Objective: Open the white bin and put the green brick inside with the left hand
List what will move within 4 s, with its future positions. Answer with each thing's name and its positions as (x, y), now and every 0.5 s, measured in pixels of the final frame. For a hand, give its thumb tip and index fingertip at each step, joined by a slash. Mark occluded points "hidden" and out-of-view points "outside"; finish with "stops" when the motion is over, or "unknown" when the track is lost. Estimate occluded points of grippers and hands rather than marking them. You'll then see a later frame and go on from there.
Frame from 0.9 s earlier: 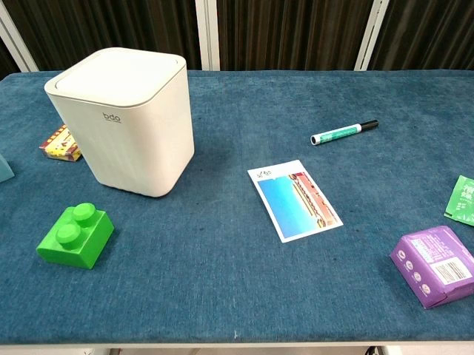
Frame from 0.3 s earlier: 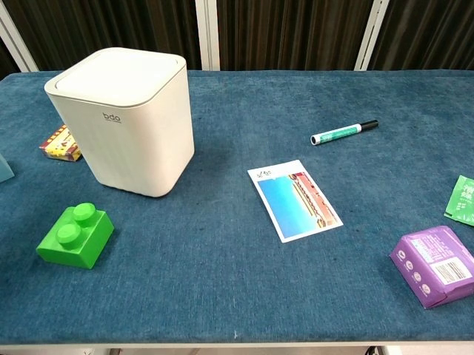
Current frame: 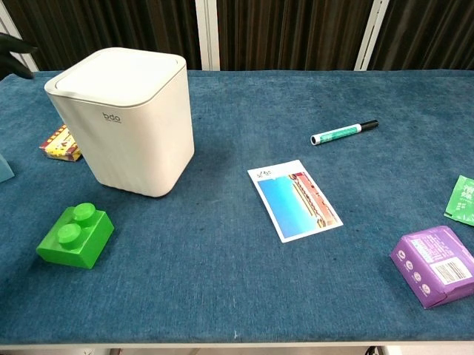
green toy brick: (76, 236) (76, 236) (76, 236) (76, 236) (76, 236) (74, 241) (79, 214) (34, 38) (107, 50)
white bin lid: (118, 75) (120, 76) (133, 41) (136, 34) stops
left black robot hand: (0, 141)/(33, 77) (57, 124)/(80, 86) (51, 76)/(53, 14) outside (41, 288)/(84, 185) (51, 279)/(81, 204) (64, 251)/(74, 182) (27, 81)/(36, 3) (101, 87)/(94, 24)

